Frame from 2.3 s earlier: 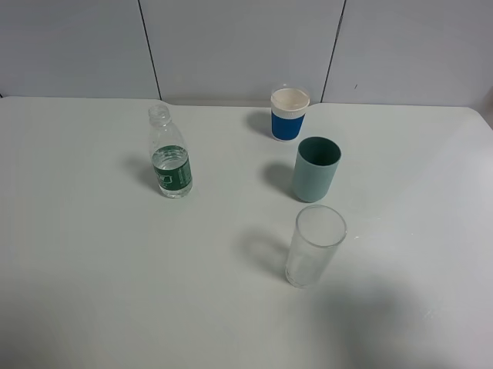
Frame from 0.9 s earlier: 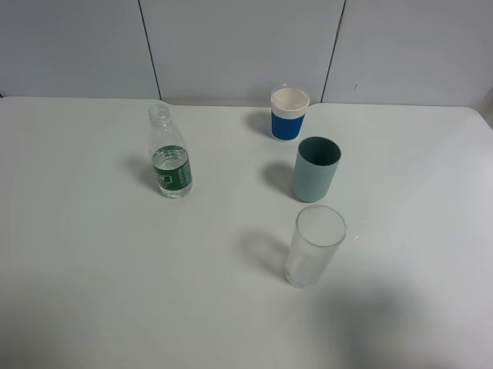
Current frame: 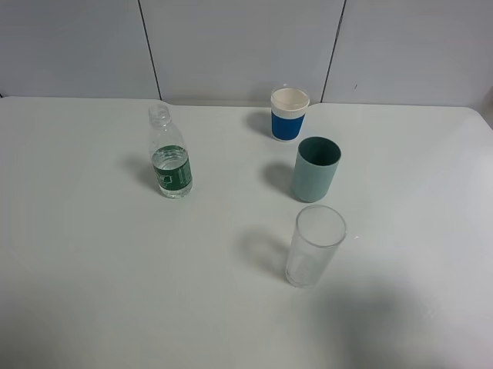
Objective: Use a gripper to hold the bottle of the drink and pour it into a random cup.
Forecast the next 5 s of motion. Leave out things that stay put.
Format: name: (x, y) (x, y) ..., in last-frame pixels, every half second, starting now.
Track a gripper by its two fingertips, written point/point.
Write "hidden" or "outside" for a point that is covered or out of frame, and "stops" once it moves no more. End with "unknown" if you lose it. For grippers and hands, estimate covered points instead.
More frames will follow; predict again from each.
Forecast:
black robot gripper: outside outside outside outside outside outside outside (118, 189)/(54, 164) (130, 182)/(68, 160) (155, 173)/(99, 151) (174, 173)/(122, 152)

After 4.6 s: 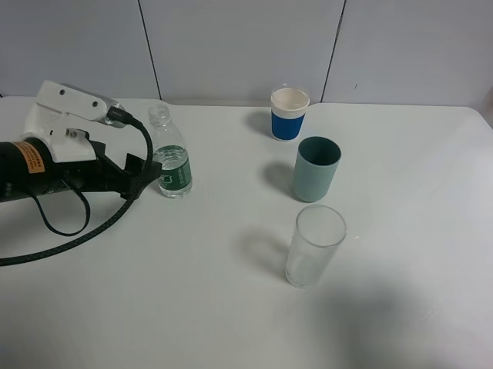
clear plastic bottle with green label: (169, 156) (169, 156) (169, 156) (169, 156) (169, 156) (170, 155) (169, 155) (169, 155) (168, 155) (170, 156) (163, 144)
black robot gripper: (160, 170)/(105, 148) (178, 174)/(126, 153) (195, 178)/(148, 158) (210, 165)/(166, 146) (211, 159)/(168, 142) (201, 150)/(153, 136) (197, 156)/(150, 141) (200, 158)/(150, 141) (204, 170)/(152, 151) (197, 166)/(163, 153) (190, 154)/(157, 142)

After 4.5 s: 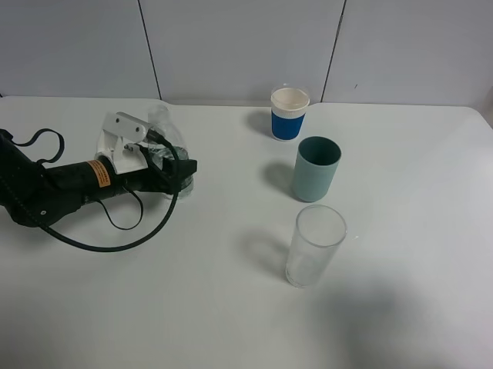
clear plastic bottle with green label: (170, 156) (163, 144) (155, 131) (171, 115) (212, 100) (239, 101) (246, 104) (253, 107) (225, 104) (234, 104) (244, 107)
black robot gripper: (196, 166)/(163, 153) (190, 154)/(156, 141) (183, 141)/(149, 129) (196, 128)/(162, 117) (234, 116)/(202, 101) (261, 117)/(230, 101) (269, 120)/(237, 106) (277, 124)/(245, 112) (249, 122)/(216, 109) (254, 122)/(225, 103) (263, 125)/(235, 102)

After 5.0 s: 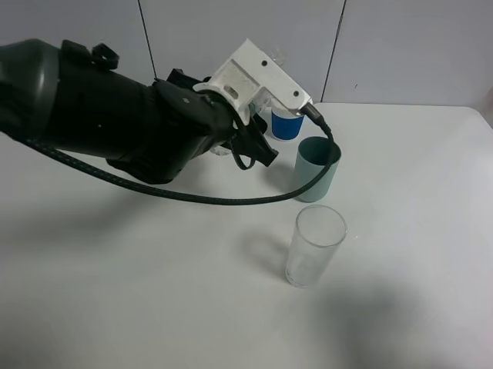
clear plastic bottle with green label: (244, 108) (246, 108) (247, 109) (249, 109) (251, 110) (252, 115) (261, 110) (265, 107) (267, 106) (268, 105) (269, 100)
black robot gripper: (264, 125)/(236, 101) (263, 127)/(238, 101) (262, 128)/(239, 100) (262, 129)/(241, 100) (262, 130)/(243, 98) (261, 135)/(244, 100) (266, 129)/(250, 88) (266, 126)/(255, 82) (267, 124)/(259, 79) (267, 122)/(262, 77) (267, 118)/(261, 74)

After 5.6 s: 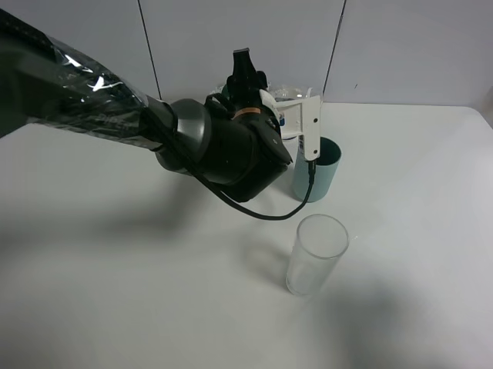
clear plastic bottle with green label: (264, 101) (262, 101) (259, 100) (259, 99) (259, 98) (260, 97) (260, 96) (260, 95) stops
black robot gripper: (261, 118)/(260, 74) (259, 118)/(260, 73) (256, 116)/(260, 71) (254, 115)/(262, 70) (254, 114)/(263, 70) (253, 114)/(265, 70) (253, 113)/(266, 69) (253, 112)/(267, 68) (253, 112)/(267, 68) (252, 110)/(266, 67) (251, 109)/(267, 66)

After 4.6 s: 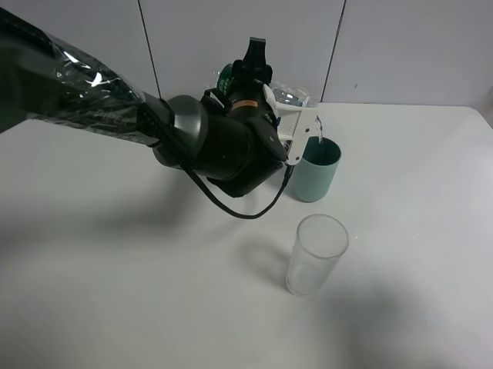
black robot gripper: (251, 110)/(266, 67) (251, 109)/(267, 66) (251, 108)/(268, 65) (250, 107)/(269, 65) (250, 106)/(269, 64) (249, 105)/(268, 64) (248, 104)/(268, 63) (247, 104)/(269, 63) stops

